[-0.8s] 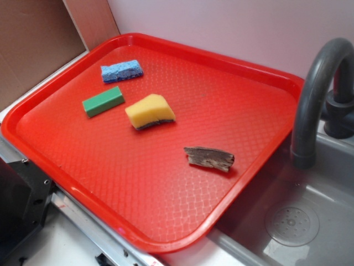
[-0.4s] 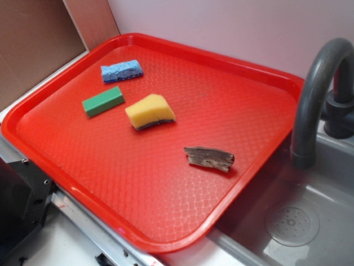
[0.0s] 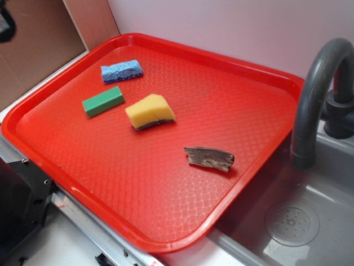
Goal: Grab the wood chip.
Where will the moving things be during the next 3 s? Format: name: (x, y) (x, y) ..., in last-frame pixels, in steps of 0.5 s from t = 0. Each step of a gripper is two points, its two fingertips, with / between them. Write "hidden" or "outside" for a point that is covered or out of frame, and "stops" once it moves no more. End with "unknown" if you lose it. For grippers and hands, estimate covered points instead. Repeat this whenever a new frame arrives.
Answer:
robot's right gripper: (7, 18)/(19, 36) (115, 44)/(106, 78) (187, 78)/(170, 120) (205, 109)/(189, 151) (221, 142)/(205, 182) (228, 161)/(215, 193) (230, 168)/(220, 190)

